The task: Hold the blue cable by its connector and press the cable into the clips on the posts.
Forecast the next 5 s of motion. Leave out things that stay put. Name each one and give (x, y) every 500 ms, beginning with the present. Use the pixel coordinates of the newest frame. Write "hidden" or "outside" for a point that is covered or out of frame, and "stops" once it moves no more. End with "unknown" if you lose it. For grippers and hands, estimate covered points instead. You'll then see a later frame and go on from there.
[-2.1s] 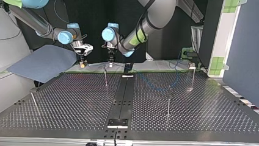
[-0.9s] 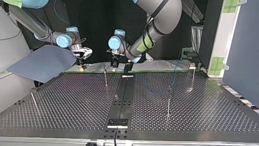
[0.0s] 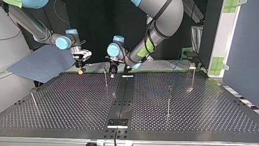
robot's left gripper: (112, 77) (115, 81) (115, 82) (115, 81) (115, 75) (113, 69) (112, 59) (110, 61) stops

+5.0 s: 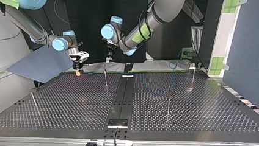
robot's left gripper: (109, 61) (108, 59) (111, 60) (117, 55) (121, 49) (127, 43) (134, 37) stops
robot's right gripper: (80, 72) (80, 72) (80, 72) (80, 72) (78, 71) (74, 73) (67, 76) stops

